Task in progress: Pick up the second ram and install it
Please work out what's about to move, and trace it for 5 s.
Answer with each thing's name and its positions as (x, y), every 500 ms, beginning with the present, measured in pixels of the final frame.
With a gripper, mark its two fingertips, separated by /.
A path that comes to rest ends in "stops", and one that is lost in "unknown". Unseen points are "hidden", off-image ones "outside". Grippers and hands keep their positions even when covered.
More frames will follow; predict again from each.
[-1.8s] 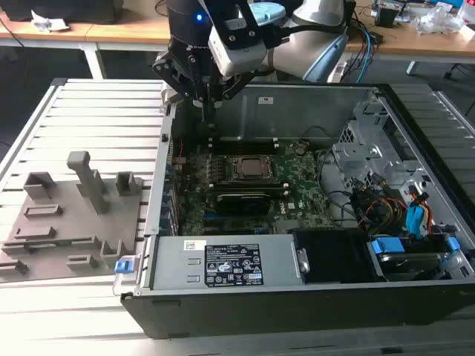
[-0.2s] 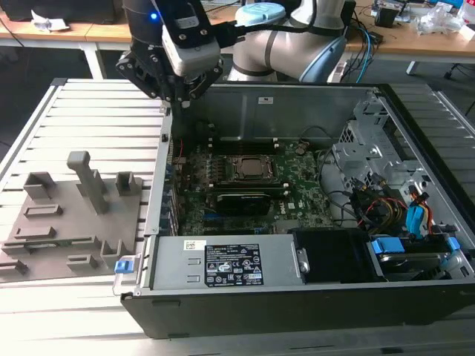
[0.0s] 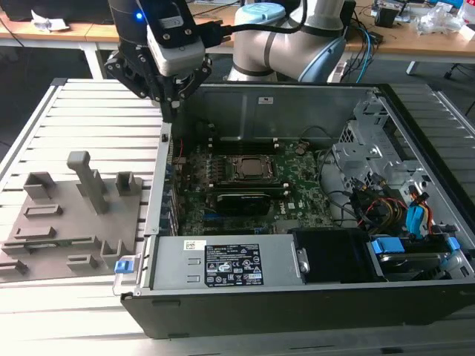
gripper: (151, 142)/(151, 142) (141, 143)/(140, 143) (131, 144)/(130, 144) (118, 145)/(117, 145) (110, 145)/(109, 145) (96, 146)/(95, 146) (84, 147)/(83, 147) (71, 147)/(71, 147) (59, 148)/(58, 148) (45, 149)/(44, 149) (28, 150)/(28, 150)

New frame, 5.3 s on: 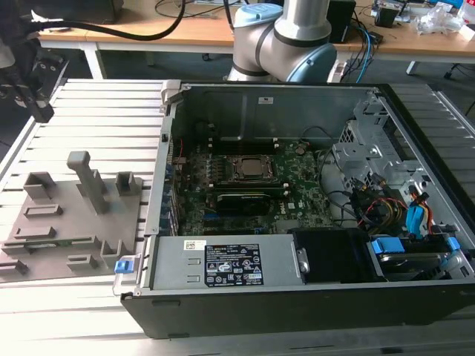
gripper: (17, 151)/(17, 151) (5, 152)/(4, 152) outside outside outside outside outside outside stops

